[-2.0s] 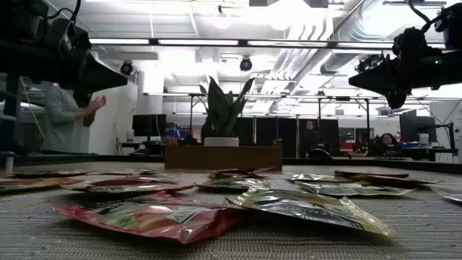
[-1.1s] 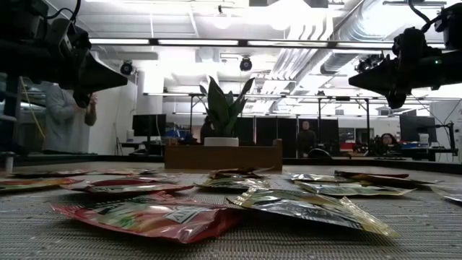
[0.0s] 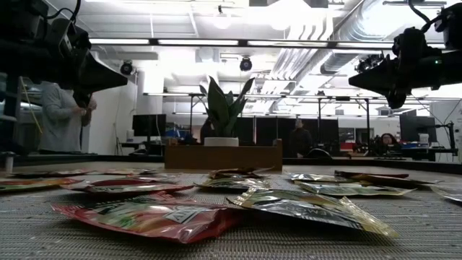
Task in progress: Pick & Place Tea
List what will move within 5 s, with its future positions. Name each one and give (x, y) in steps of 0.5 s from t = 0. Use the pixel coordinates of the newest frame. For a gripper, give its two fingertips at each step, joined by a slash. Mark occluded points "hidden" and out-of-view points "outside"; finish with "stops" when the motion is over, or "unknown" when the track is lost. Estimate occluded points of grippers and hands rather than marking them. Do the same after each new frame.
robot's left gripper: (128, 83)/(128, 83) (128, 82)/(128, 82) (127, 82)/(127, 82) (128, 80)/(128, 80) (128, 74)/(128, 74) (120, 38)/(120, 38) (117, 40)/(110, 28) (135, 88)/(127, 82) (157, 136)/(146, 130) (159, 161)/(148, 162) (165, 160)/(159, 161)

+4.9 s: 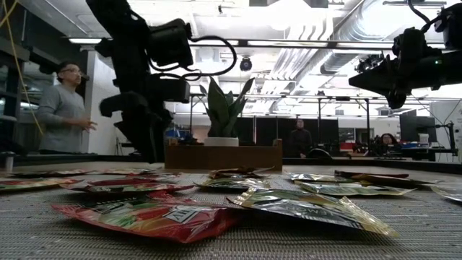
orange tea packet: (128, 172) (131, 172) (133, 172) (135, 171) (137, 171) (146, 166) (180, 149) (209, 106) (205, 101) (196, 120) (192, 138)
robot's left gripper: (163, 160)/(156, 162) (162, 161)/(153, 159) (160, 174)/(150, 172) (159, 177)/(151, 176) (157, 178)/(156, 178) (156, 171)/(156, 171) (187, 128)/(187, 128) (204, 79)/(204, 79) (201, 79)/(201, 79) (191, 102)/(191, 102) (190, 112)/(190, 112)

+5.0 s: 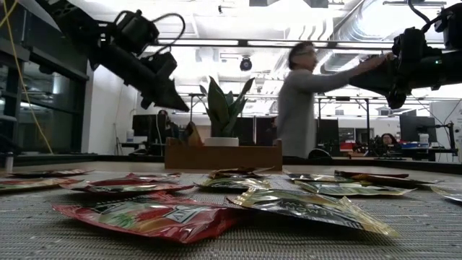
robot's left gripper: (190, 112)/(190, 112) (190, 113)/(190, 113) (191, 111)/(192, 111) (192, 114)/(191, 114) (189, 125)/(186, 125) (195, 130)/(192, 130) (196, 134)/(192, 134) (193, 140)/(192, 140) (190, 134)/(190, 134) (199, 91)/(199, 91) (199, 61)/(199, 61)

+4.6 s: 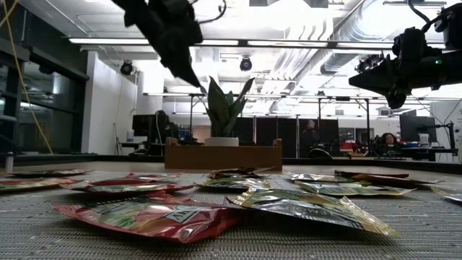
robot's left gripper: (200, 85)/(200, 85) (199, 58)/(199, 58) (197, 53)/(197, 53) (190, 78)/(190, 78) (209, 102)/(209, 102) (223, 125)/(223, 125) (227, 144)/(227, 144) (226, 161)/(226, 161) (228, 172)/(228, 172) (230, 171)/(230, 171) (232, 169)/(232, 169)
robot's right gripper: (348, 83)/(348, 83) (348, 83)/(348, 83) (348, 82)/(348, 83) (350, 71)/(350, 72) (344, 56)/(344, 57) (323, 76)/(323, 77) (303, 120)/(303, 120) (279, 123)/(279, 124) (276, 118)/(280, 123) (274, 122)/(290, 140) (259, 155)/(275, 173)

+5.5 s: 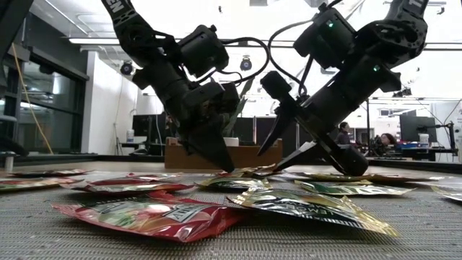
orange tea packet: (247, 170) (247, 169) (245, 169) (242, 143) (242, 104) (241, 65) (229, 54) (218, 49) (213, 46) stops
robot's left gripper: (233, 169)/(233, 169) (234, 169)/(234, 169) (232, 169)/(232, 169) (216, 124)/(216, 123) (198, 69)/(198, 69) (205, 55)/(205, 55) (212, 38)/(211, 32) (215, 41)/(214, 27) (218, 36)/(218, 21) (218, 32)/(218, 23) (218, 28)/(218, 28)
robot's right gripper: (259, 159)/(272, 173) (263, 163)/(269, 170) (265, 166)/(265, 166) (258, 123)/(258, 123) (259, 62)/(259, 62) (252, 25)/(252, 25) (234, 38)/(234, 38) (225, 33)/(225, 33) (223, 32)/(223, 32) stops

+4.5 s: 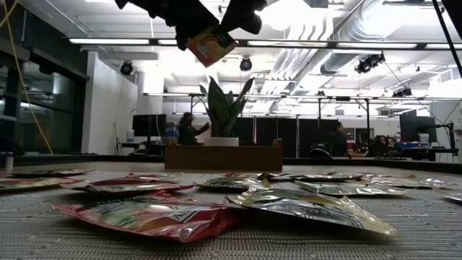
orange tea packet: (212, 45) (211, 49) (210, 52) (206, 52) (197, 59) (191, 92) (195, 119) (195, 134) (191, 140) (189, 143) (188, 146)
robot's left gripper: (218, 32)/(218, 23) (218, 28)/(218, 28) (218, 32)/(218, 32) (212, 36)/(212, 36) (196, 43)/(196, 43) (189, 85)/(189, 85) (197, 113)/(197, 113) (196, 121)/(196, 121) (195, 125)/(195, 125) (192, 131)/(192, 131) (192, 133)/(192, 133)
robot's right gripper: (221, 30)/(221, 30) (220, 30)/(220, 30) (221, 32)/(221, 32) (251, 9)/(252, 12) (281, 23)/(283, 26) (288, 44)/(289, 48) (281, 38)/(282, 42) stops

